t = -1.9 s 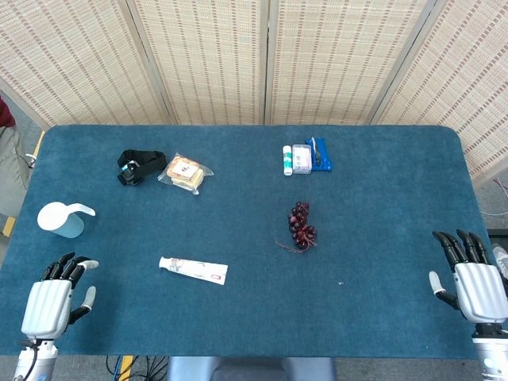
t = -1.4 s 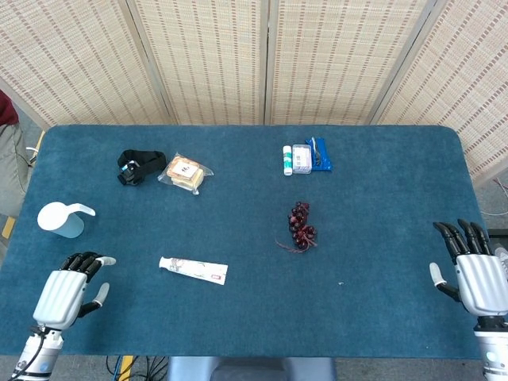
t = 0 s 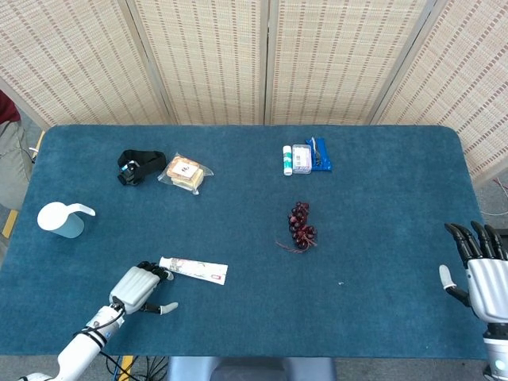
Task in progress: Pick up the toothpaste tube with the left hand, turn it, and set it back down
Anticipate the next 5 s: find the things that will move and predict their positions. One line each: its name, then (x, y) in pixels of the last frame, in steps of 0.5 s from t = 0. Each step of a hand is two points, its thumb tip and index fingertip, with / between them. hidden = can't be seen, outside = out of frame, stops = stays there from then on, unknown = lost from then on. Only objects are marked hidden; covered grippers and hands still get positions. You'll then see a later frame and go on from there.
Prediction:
white toothpaste tube: (194, 270) (200, 267) (201, 267) (201, 267) (197, 270) (181, 273) (160, 268) (153, 266) (153, 266) (154, 267) (158, 268)
left robot hand: (177, 304)/(172, 278) (188, 287)/(182, 260) (205, 287)/(202, 258) (215, 291)/(214, 260) (208, 296)/(208, 265) (192, 303)/(193, 271) (178, 300)/(173, 270) (173, 288)/(167, 259) (171, 268)/(163, 239) (174, 261)/(162, 234) (182, 273)/(176, 245)
right robot hand: (442, 266)/(445, 225) (444, 267)/(447, 225) (446, 269)/(449, 228) (448, 271)/(451, 230) (448, 273)/(452, 232) (446, 274)/(450, 232) (444, 274)/(447, 231) (444, 273)/(447, 232) (446, 274)/(450, 233) stops

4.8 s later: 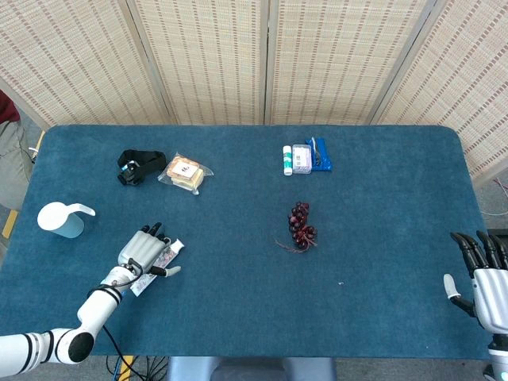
white toothpaste tube: (156, 268) (160, 268) (161, 268) (160, 267) (158, 262) (156, 264) (156, 265) (156, 266) (157, 266) (158, 261) (177, 255)
left robot hand: (180, 268)/(169, 241) (184, 281)/(188, 251) (169, 279)/(186, 252) (164, 277)/(181, 249) (161, 273)/(180, 245) (161, 278)/(177, 252) (159, 277)/(173, 249) (156, 275)/(170, 250) (159, 274)/(169, 252) (160, 267)/(168, 245) (178, 261)/(188, 237)
right robot hand: (447, 275)/(451, 233) (449, 275)/(453, 233) (448, 275)/(452, 233) (449, 275)/(454, 234) (452, 277)/(457, 236) (452, 277)/(457, 236) (451, 275)/(455, 235) (449, 275)/(455, 235) (448, 276)/(453, 235) (425, 271)/(423, 230) (362, 264)/(342, 230)

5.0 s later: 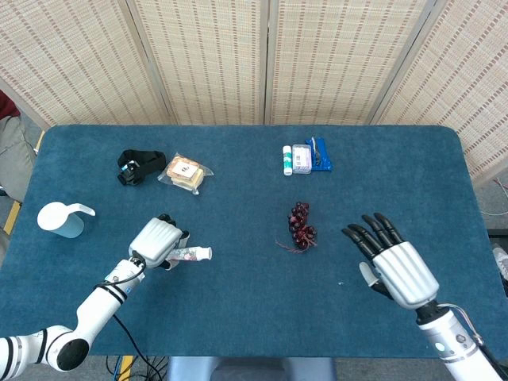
white toothpaste tube: (177, 255) (191, 250) (198, 246) (201, 244) (202, 244) (202, 244) (200, 244) (200, 244) (199, 245) (198, 247) (195, 251)
left robot hand: (178, 261)/(188, 237) (193, 256)/(201, 231) (200, 251)/(208, 226) (204, 250)/(212, 225) (205, 249)/(213, 225) (203, 249)/(211, 225) (204, 249)/(211, 225) (204, 249)/(211, 225) (204, 250)/(211, 225) (205, 252)/(212, 227) (205, 256)/(212, 231)
right robot hand: (362, 264)/(342, 230) (304, 256)/(279, 234) (275, 256)/(251, 237) (259, 255)/(239, 238) (252, 255)/(231, 239) (252, 254)/(232, 238) (255, 252)/(236, 236) (258, 250)/(239, 235) (259, 250)/(240, 234) (259, 248)/(241, 233) (265, 246)/(248, 229)

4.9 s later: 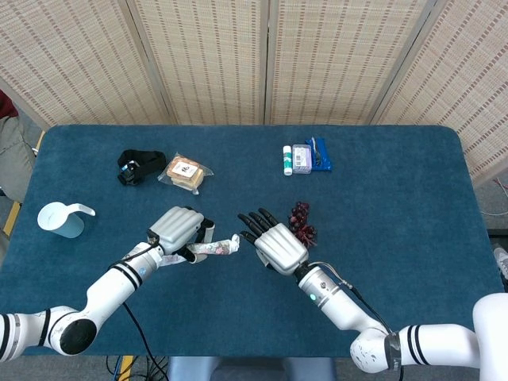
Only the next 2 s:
left robot hand: (206, 256)/(214, 230) (198, 259)/(205, 235) (194, 257)/(201, 237) (177, 252)/(188, 232) (120, 251)/(126, 227)
right robot hand: (257, 248)/(240, 233) (296, 235)/(276, 216) (333, 229)/(314, 207) (366, 223)/(348, 201) (425, 240)/(415, 205)

